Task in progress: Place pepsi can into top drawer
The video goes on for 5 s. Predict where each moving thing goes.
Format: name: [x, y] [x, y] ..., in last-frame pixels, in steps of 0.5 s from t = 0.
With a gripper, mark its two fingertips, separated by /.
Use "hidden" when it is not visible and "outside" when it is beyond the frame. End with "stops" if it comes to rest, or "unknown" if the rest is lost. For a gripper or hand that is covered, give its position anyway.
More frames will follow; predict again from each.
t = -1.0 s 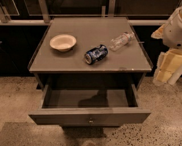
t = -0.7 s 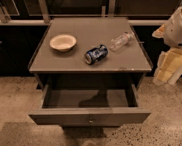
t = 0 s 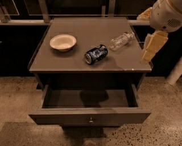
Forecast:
robot gripper: [137, 19]/[143, 62] [126, 9]/[132, 51] [128, 9]/[133, 51] [116, 14]/[122, 52] [104, 18]/[112, 53] [95, 24]/[104, 56] [92, 30]/[103, 61] [89, 36]/[101, 66] [89, 41]/[101, 70] [90, 43]/[101, 71] [89, 44]/[98, 70]

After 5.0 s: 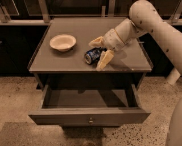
blue pepsi can: [96, 54] [97, 56] [97, 58] [99, 57] [104, 56] [112, 69] [119, 82] [118, 87] [117, 92] [119, 95] [120, 99]
robot gripper: [89, 44]/[98, 70] [89, 48]/[96, 67] [89, 51]/[93, 64] [90, 50]/[94, 64] [96, 49]/[98, 63] [104, 61]/[104, 75] [113, 72]/[110, 87] [112, 78]/[109, 91] [112, 83]/[109, 95] [113, 86]/[110, 98] [115, 90]/[111, 101]

